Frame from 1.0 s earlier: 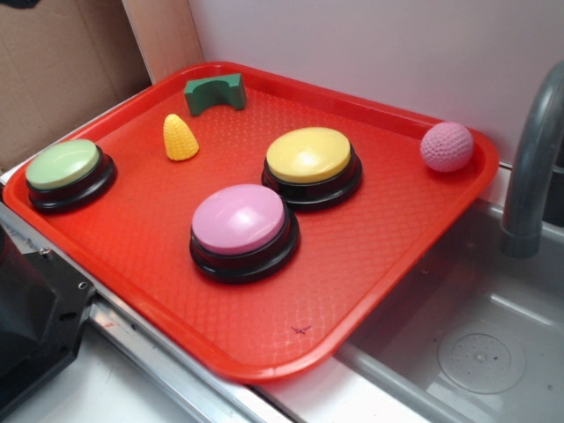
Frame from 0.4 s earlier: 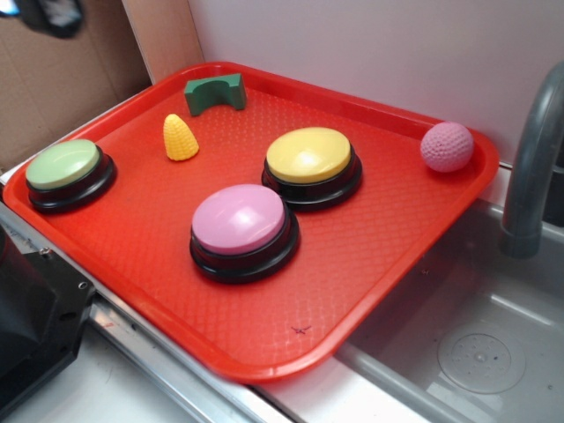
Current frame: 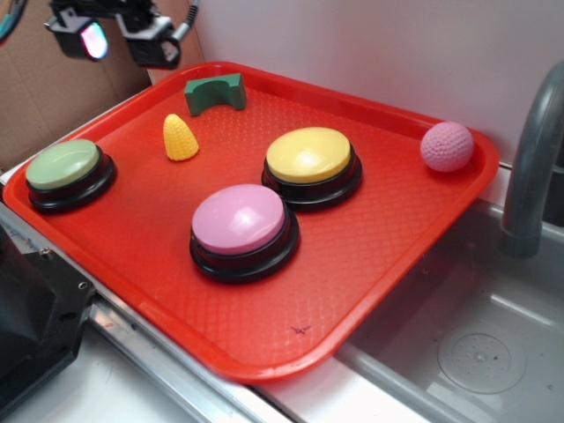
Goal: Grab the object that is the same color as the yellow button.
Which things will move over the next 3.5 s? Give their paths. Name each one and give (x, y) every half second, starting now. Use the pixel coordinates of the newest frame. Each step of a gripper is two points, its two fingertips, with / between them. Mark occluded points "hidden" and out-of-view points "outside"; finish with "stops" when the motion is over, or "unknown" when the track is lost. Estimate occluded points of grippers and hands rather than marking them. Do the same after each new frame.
yellow toy corn: (180, 138) (180, 138) (180, 138) (180, 138) (182, 137) (143, 90) (77, 9) (91, 8)
robot's right gripper: (102, 63)/(160, 69) (149, 97)/(201, 109) (144, 126)/(192, 134) (144, 128)/(191, 136) (163, 146)/(205, 155) (143, 116)/(177, 122) (74, 27)/(110, 26) (81, 20)/(119, 23)

